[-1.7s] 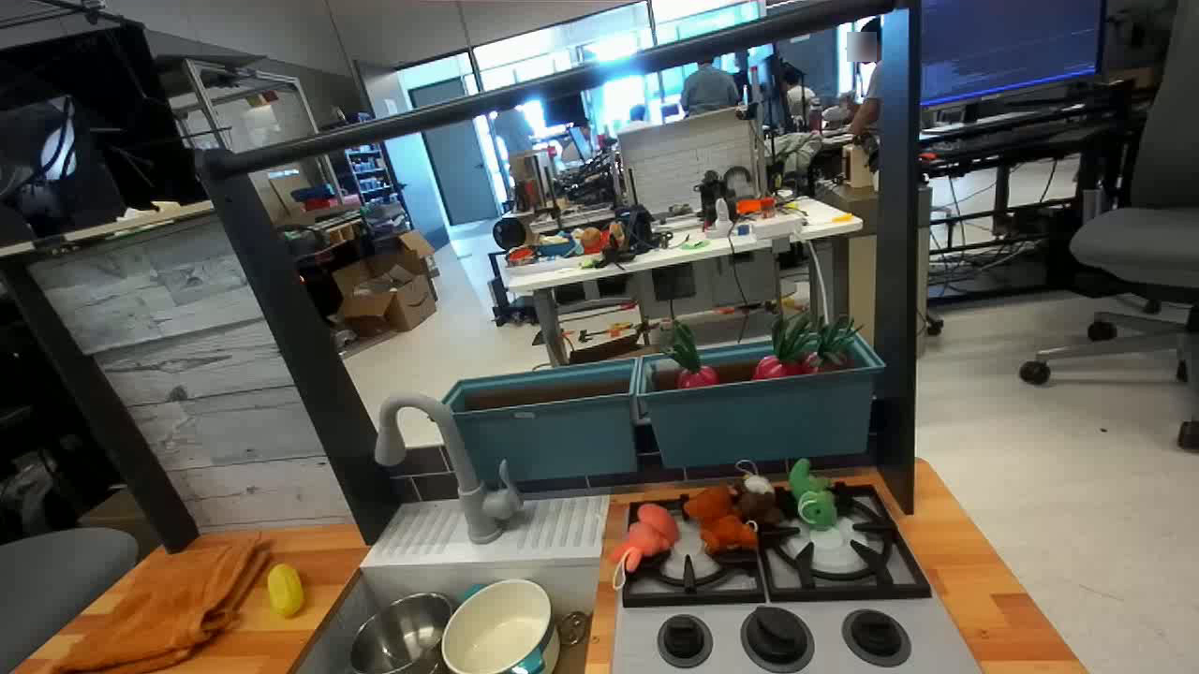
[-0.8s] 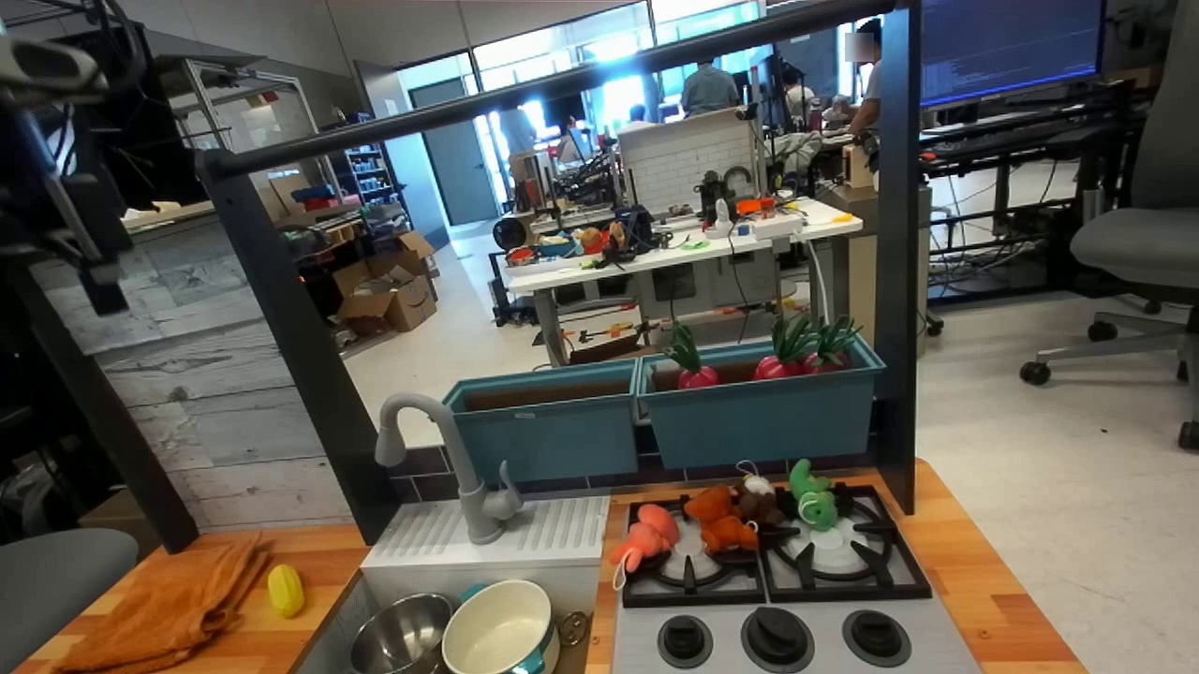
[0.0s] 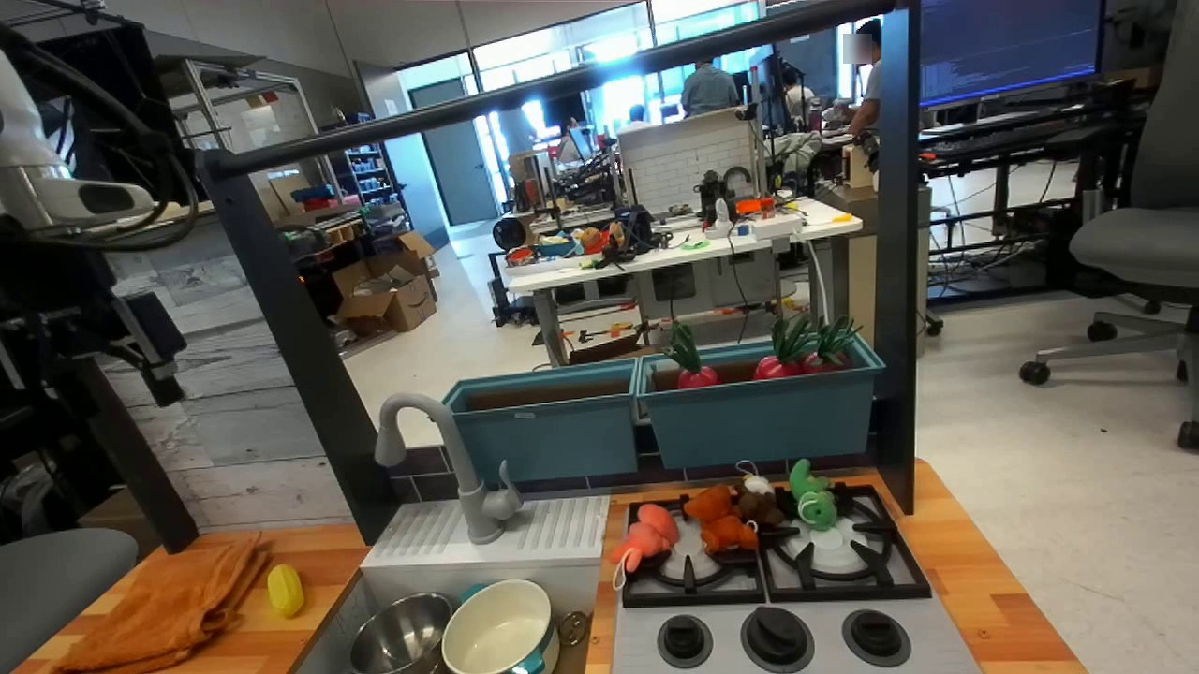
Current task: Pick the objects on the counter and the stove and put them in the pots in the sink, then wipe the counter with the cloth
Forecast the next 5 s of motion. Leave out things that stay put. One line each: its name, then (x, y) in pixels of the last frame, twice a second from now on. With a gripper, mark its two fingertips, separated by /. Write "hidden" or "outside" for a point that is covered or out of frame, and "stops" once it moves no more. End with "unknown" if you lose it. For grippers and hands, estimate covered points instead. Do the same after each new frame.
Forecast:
yellow toy corn: (285, 590) (285, 590) (285, 590) (285, 590) (285, 590) (285, 590) (284, 590) (283, 592) (313, 564) (397, 562) (444, 600)
gripper: (174, 401)/(96, 417) (230, 492)/(164, 510) (260, 516)/(194, 543) (303, 506)/(221, 546) (308, 499)/(233, 532) (318, 542)/(247, 566) (317, 566)/(268, 582) (309, 575)/(285, 581) (319, 552)/(297, 555) (457, 541)/(438, 541) (484, 592)/(467, 589)

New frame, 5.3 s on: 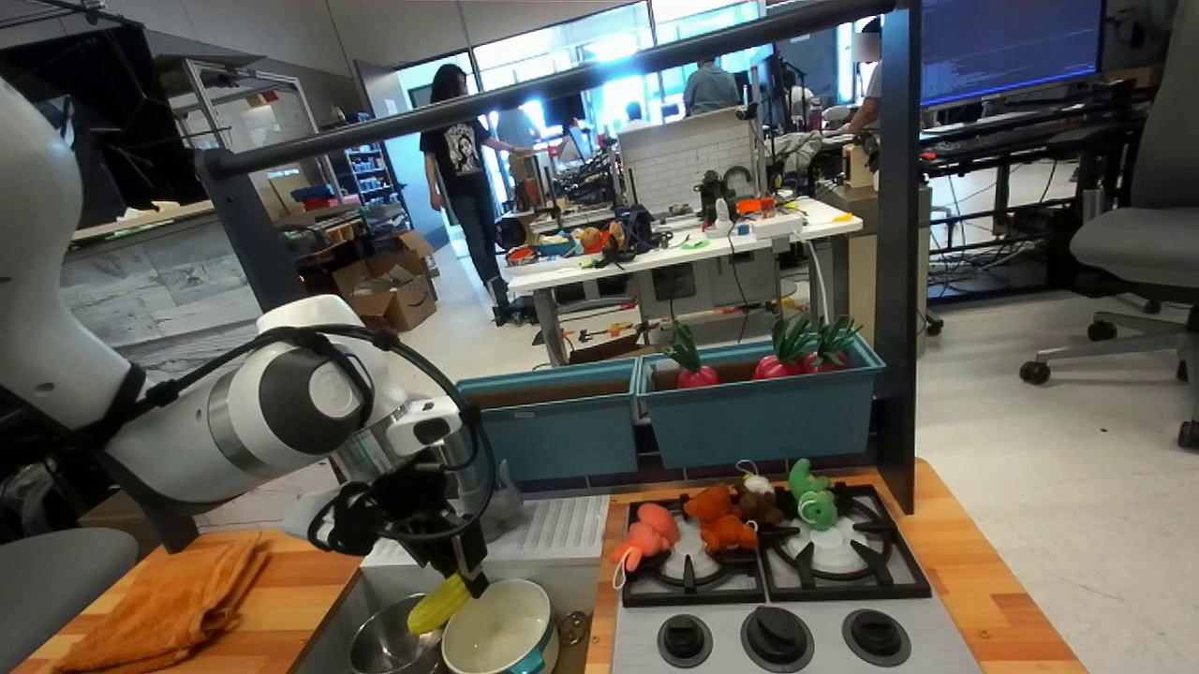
yellow toy corn: (440, 603) (489, 640) stops
pink plush toy: (646, 535) (646, 535) (646, 535) (646, 535) (646, 535) (646, 535) (646, 535) (646, 535) (648, 532) (581, 518) (499, 531)
gripper: (483, 590)/(466, 587) (491, 567)/(452, 567) (511, 430)/(470, 444) (504, 447)/(463, 461) (592, 495)/(550, 492) (617, 503)/(574, 493) (644, 534)/(604, 507) (666, 539)/(637, 516) (655, 527)/(648, 521) (602, 513)/(599, 512) (484, 514)/(481, 513)

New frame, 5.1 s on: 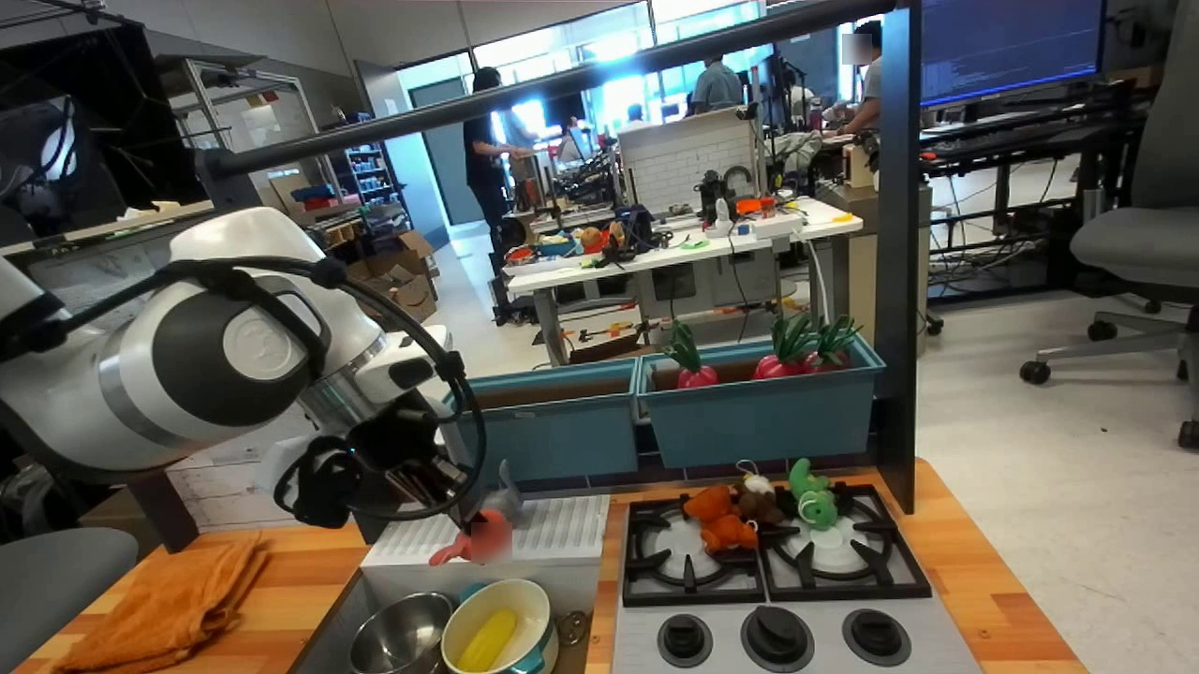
pink plush toy: (478, 539) (517, 635) stops
gripper: (480, 529)/(477, 528) (502, 556)/(473, 548) (623, 448)/(564, 465) (696, 422)/(627, 451) (696, 485)/(643, 470) (761, 520)/(716, 476) (739, 510)/(698, 464) (717, 530)/(683, 491) (734, 536)/(714, 507) (727, 517)/(721, 508) (728, 518)/(722, 511)

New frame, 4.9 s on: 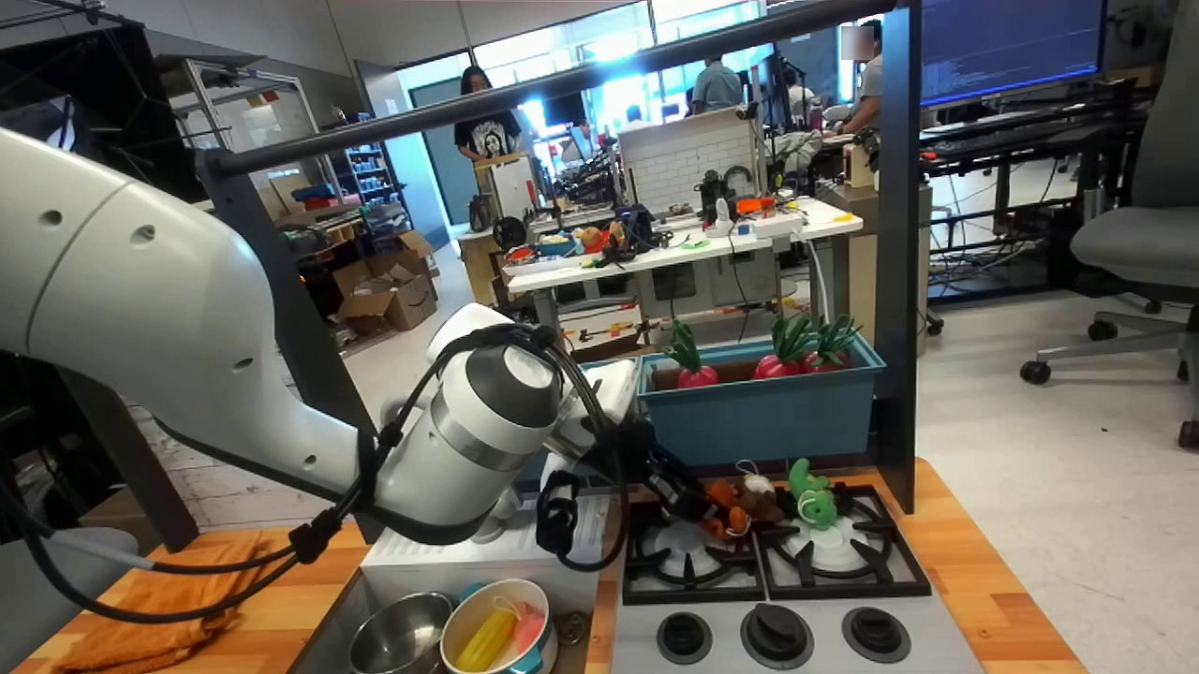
orange plush toy: (723, 511) (718, 511) (699, 494) (604, 491) (530, 550) (456, 567) (390, 564) (395, 596) (401, 628) (403, 640) (403, 640)
gripper: (728, 518)/(723, 511) (723, 518)/(716, 509) (707, 502)/(700, 492) (616, 493)/(609, 485) (537, 559)/(529, 551) (457, 577)/(449, 570) (396, 571)/(388, 565) (416, 582)/(388, 566) (487, 504)/(449, 494) (658, 454)/(619, 454) (671, 461)/(632, 461)

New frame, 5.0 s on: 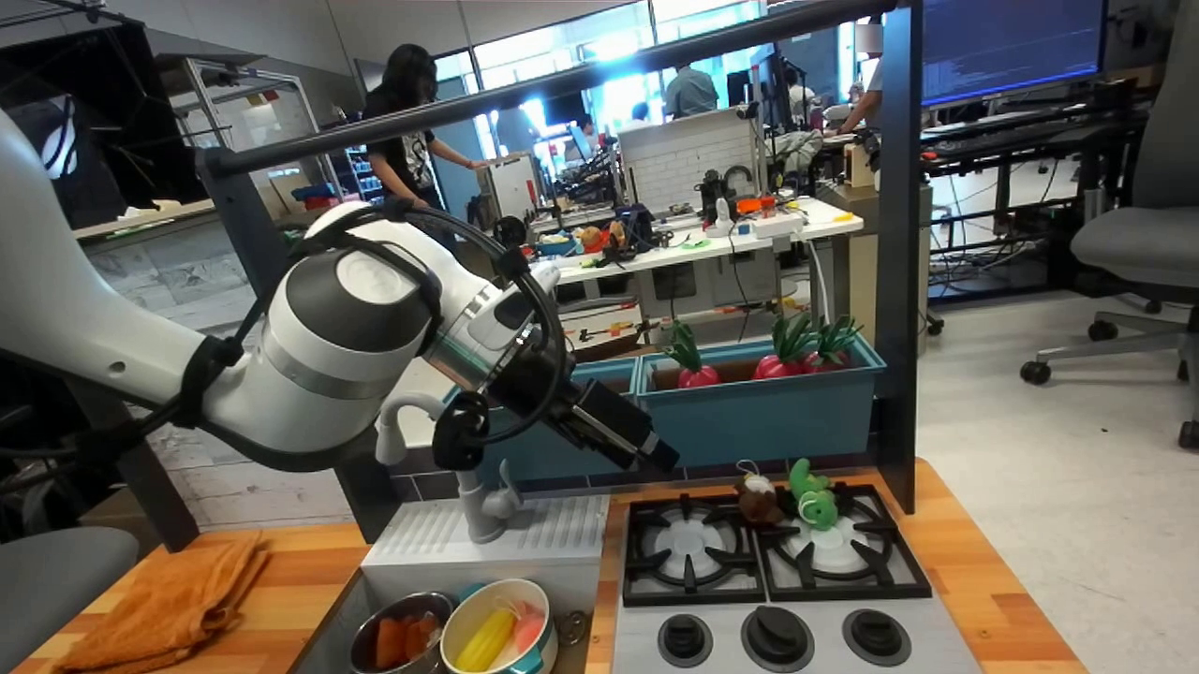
gripper: (671, 461)/(632, 461) (758, 493)/(708, 481) (809, 497)/(754, 469) (769, 531)/(729, 497) (772, 533)/(744, 508) (774, 532)/(734, 495) (779, 534)/(733, 493) (791, 501)/(741, 461) (785, 486)/(754, 461) (764, 479)/(761, 476) (771, 503)/(751, 486)

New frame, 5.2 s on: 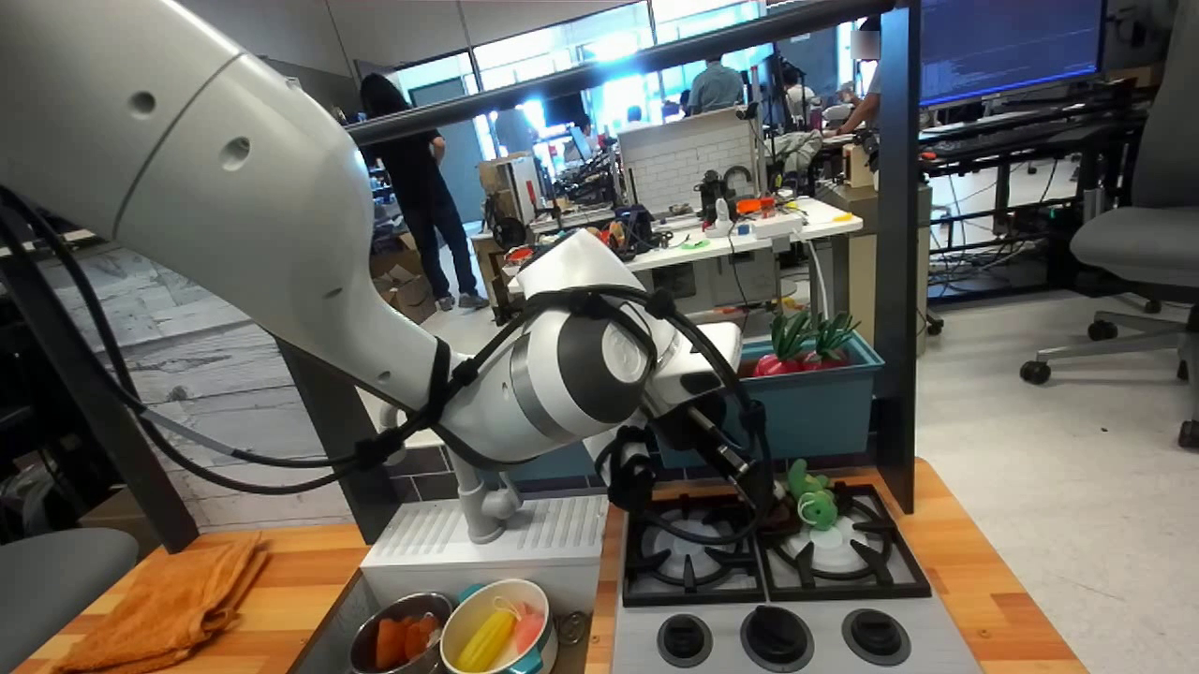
brown and white plush toy: (770, 505) (770, 505) (737, 471) (635, 445) (545, 481) (472, 542) (399, 603) (404, 613) (408, 623) (412, 633) (412, 633)
gripper: (773, 507)/(748, 486) (758, 494)/(756, 493) (723, 474)/(721, 473) (638, 420)/(635, 420) (442, 517)/(438, 517) (383, 589)/(379, 590) (367, 604)/(357, 605) (444, 547)/(392, 553) (566, 434)/(498, 448) (637, 450)/(564, 461) (807, 459)/(720, 452)

